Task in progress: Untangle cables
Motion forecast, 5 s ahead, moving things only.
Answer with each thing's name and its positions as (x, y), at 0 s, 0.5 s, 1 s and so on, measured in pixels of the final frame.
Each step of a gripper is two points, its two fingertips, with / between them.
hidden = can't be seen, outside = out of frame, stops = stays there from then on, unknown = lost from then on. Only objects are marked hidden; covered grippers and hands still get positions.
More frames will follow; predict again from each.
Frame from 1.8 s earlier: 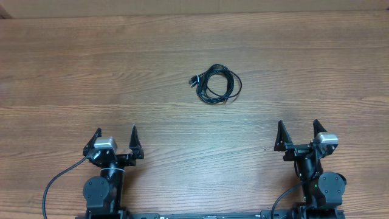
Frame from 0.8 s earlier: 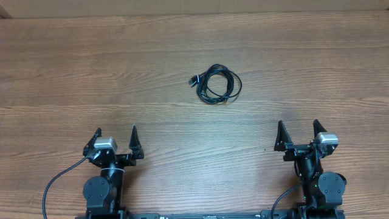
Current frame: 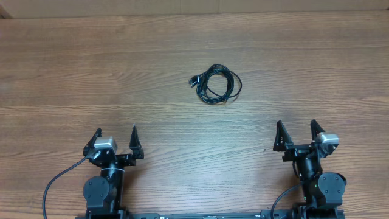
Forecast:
robot's left gripper: (100, 129)/(133, 127) (100, 134)/(134, 134) (87, 105)/(127, 106) (105, 83)/(141, 83) (111, 88)/(145, 87) (111, 89)/(145, 88) (111, 90)/(145, 89) (110, 90)/(144, 88) (160, 57)/(188, 61) (213, 94)/(239, 100) (233, 86)/(252, 108)
robot's right gripper: (281, 123)/(311, 121) (276, 126)/(304, 120) (278, 90)/(308, 86) (255, 38)/(285, 39) (239, 63)/(264, 67) (235, 73)/(253, 87) (216, 84)/(234, 97) (220, 82)/(236, 93) (231, 38)/(261, 40) (255, 45)/(298, 42) (262, 59)/(303, 55)

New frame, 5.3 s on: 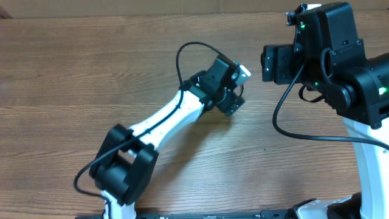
black cable with silver plugs: hidden hidden hidden hidden (182, 70) (175, 71) (167, 73) (162, 75) (159, 77) (157, 75) (150, 78)
black cable with dark plugs: hidden hidden hidden hidden (197, 93) (190, 96) (184, 100) (181, 103) (180, 105) (178, 103) (174, 102)
thin black USB cable: (220, 86) hidden hidden hidden (202, 103) (198, 112) (194, 119) (191, 122) stops
robot's left gripper: (221, 80)/(240, 101) (220, 89)/(237, 109) (233, 100)/(233, 100) (240, 79)/(240, 79) (184, 33)/(184, 33) (152, 28)/(152, 28) (132, 22)/(132, 22) (131, 24)/(131, 24) (131, 27)/(131, 27) (129, 27)/(129, 28) (115, 32)/(115, 32)
robot's right gripper: (264, 59)/(302, 56) (299, 49)/(344, 51) (310, 51)/(356, 56) (310, 52)/(357, 57) (293, 50)/(334, 53) (242, 49)/(274, 49) (217, 82)/(238, 65) (186, 125)/(196, 105) (183, 126)/(192, 102) (177, 115)/(181, 104) (177, 106)/(177, 106)

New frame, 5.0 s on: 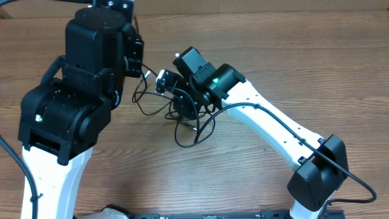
black cable with silver plugs: (150, 78) (102, 75) (119, 82) (113, 87) (115, 87) (120, 96) (126, 108) (130, 118) (128, 118) stops
black cable with dark plugs: (174, 102) (181, 78) (221, 63) (236, 55) (278, 54) (310, 57) (340, 60) (363, 63) (363, 64) (363, 63) (356, 55)
robot's left gripper: (115, 32)/(115, 32) (25, 45)/(25, 45) (49, 43)/(49, 43) (69, 39)/(70, 39) (70, 43)/(70, 42) (102, 54)/(102, 54) (108, 85)/(109, 85) (104, 98)/(104, 98) (101, 100)/(101, 100) (99, 101)/(99, 101) (101, 94)/(101, 94)
robot's right gripper: (177, 106)/(177, 106) (206, 60)/(206, 60) (258, 25)/(258, 25) (261, 25)/(261, 25) outside outside outside outside outside (380, 51)/outside outside

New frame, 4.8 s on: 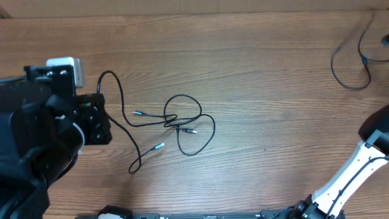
black cable with silver plugs: (128, 119) (125, 117) (124, 117) (124, 118) (123, 123) stops
black cable with dark plugs: (359, 56) (353, 52) (353, 52) (353, 52) (356, 48) stops
robot's left gripper: (102, 98)/(102, 98) (99, 93)/(99, 93) (97, 93)/(97, 93) (97, 95)/(97, 95) (93, 102)/(93, 102) (92, 107)/(93, 107) (92, 102)/(92, 102) stops
robot's right gripper: (386, 38)/outside (380, 51)/outside (329, 56)/(342, 69) (322, 73)/(322, 73) (370, 72)/(370, 72) (376, 66)/(376, 66) (359, 80)/(359, 80) (372, 66)/(373, 66) (369, 69)/(369, 69) (366, 71)/(366, 71) (362, 78)/(362, 78)

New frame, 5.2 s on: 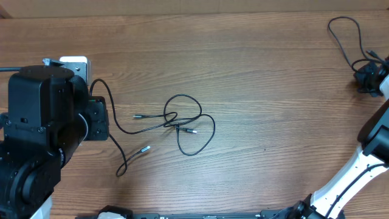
black cable with silver plugs: (123, 125) (123, 125) (124, 125) (124, 125) (125, 123) (126, 121) (111, 105) (95, 89) (89, 83) stops
thin black USB cable: (189, 123) (189, 123) (189, 123) (189, 123) (189, 123) (189, 123) (180, 123) (172, 123) stops
robot's left gripper: (93, 103)/(93, 103) (93, 103)/(93, 103) (94, 103)/(94, 103) (95, 103)/(95, 103) (97, 101)/(97, 101) (97, 93)/(97, 93) (50, 45)/(50, 45) (34, 38)/(35, 38) (39, 38)/(39, 38) (40, 41)/(40, 41) (40, 42)/(41, 42)
robot's right gripper: (362, 79)/(362, 79) (365, 71)/(365, 71) (368, 62)/(368, 62) (371, 56)/(371, 56) (364, 55)/(364, 55) (335, 5)/(336, 5) (226, 39)/(234, 39) (187, 88)/(201, 82) (177, 144)/(183, 126) (164, 133)/(166, 108) (170, 129)/(171, 128)

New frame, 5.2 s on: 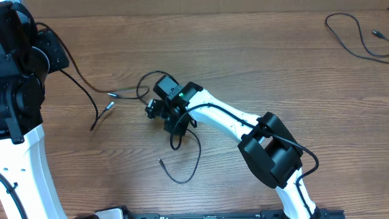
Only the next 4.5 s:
black cable with silver plugs: (92, 83) (95, 85) (96, 86) (93, 88) (97, 91) (103, 94) (117, 97) (121, 98) (120, 100) (120, 96)
thin black USB cable: (170, 123) (214, 86) (271, 58) (361, 70) (371, 87) (376, 96) (372, 101) (368, 103) (366, 99) (366, 98)
robot's left gripper: (41, 42)/(41, 42) (41, 43)/(41, 43) (44, 45)/(44, 45) (45, 45)/(46, 45) (50, 53)/(50, 53) (57, 59)/(57, 59) (96, 59)/(97, 59) (95, 65)/(95, 65) (92, 67)/(92, 67) (92, 58)/(92, 58)
robot's right gripper: (173, 130)/(173, 130) (172, 59)/(172, 59) outside outside outside outside outside outside outside (339, 2)/(370, 12)

